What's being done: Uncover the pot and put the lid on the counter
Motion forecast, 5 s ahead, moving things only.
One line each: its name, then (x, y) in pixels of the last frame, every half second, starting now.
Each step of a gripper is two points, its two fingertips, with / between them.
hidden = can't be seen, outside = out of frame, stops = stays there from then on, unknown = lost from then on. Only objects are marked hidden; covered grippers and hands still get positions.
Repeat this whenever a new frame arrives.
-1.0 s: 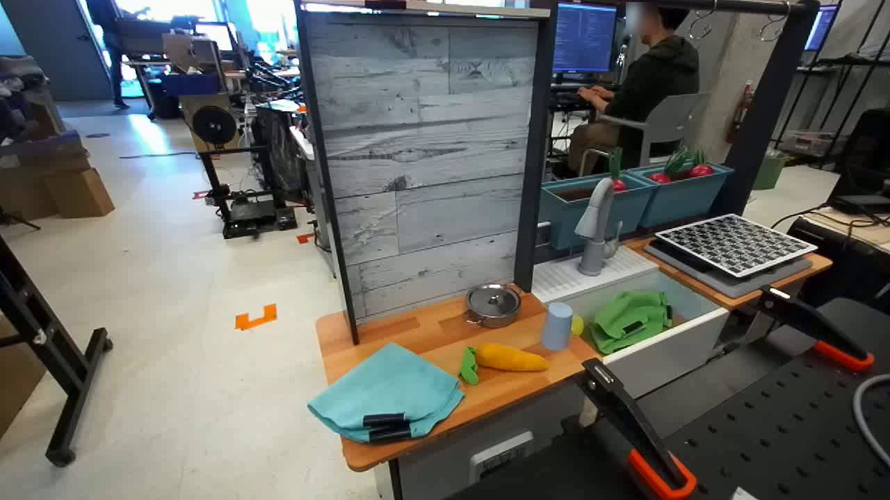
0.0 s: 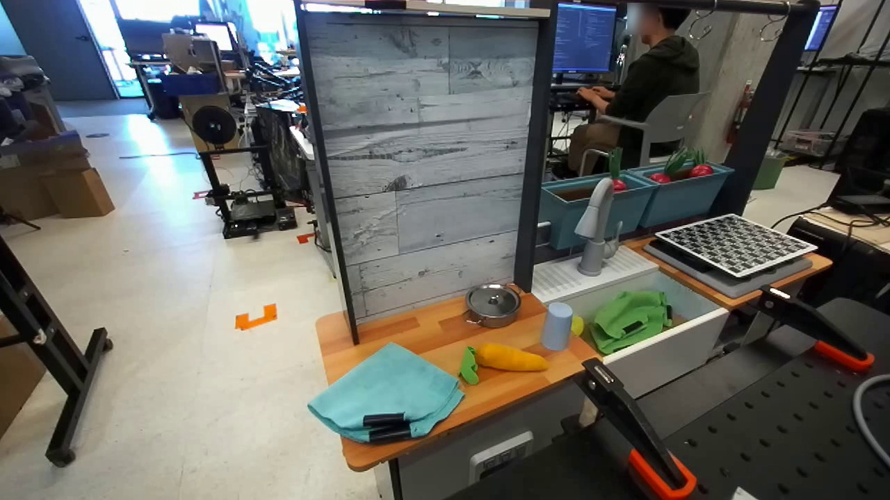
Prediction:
round metal pot lid: (492, 300) (492, 300) (492, 300) (492, 300) (492, 300) (492, 300) (492, 300) (492, 299) (495, 299) (492, 301) (471, 303)
gripper: outside (693, 52)/(614, 34) (634, 151)/(567, 145) (584, 217)/(525, 215) (546, 271)/(493, 273) (531, 287)/(481, 288) (524, 293)/(475, 294) (507, 299)/(483, 299) (500, 298)/(490, 298) (510, 293)/(499, 294) (483, 274)/(471, 275)

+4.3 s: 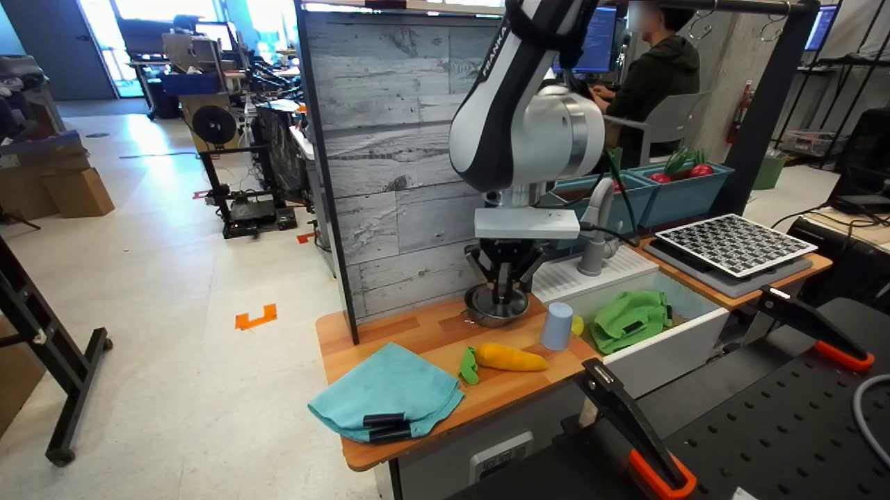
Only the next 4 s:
round metal pot lid: (499, 300) (478, 303) (458, 305) (441, 311) (434, 324) (432, 337) stops
gripper: (508, 299)/(497, 299) (496, 276)/(485, 277) (461, 286)/(449, 288) (447, 305)/(436, 308) (439, 317)/(428, 321) (439, 332)/(429, 336) (448, 331)/(423, 342) (459, 321)/(412, 341) (456, 292)/(409, 313)

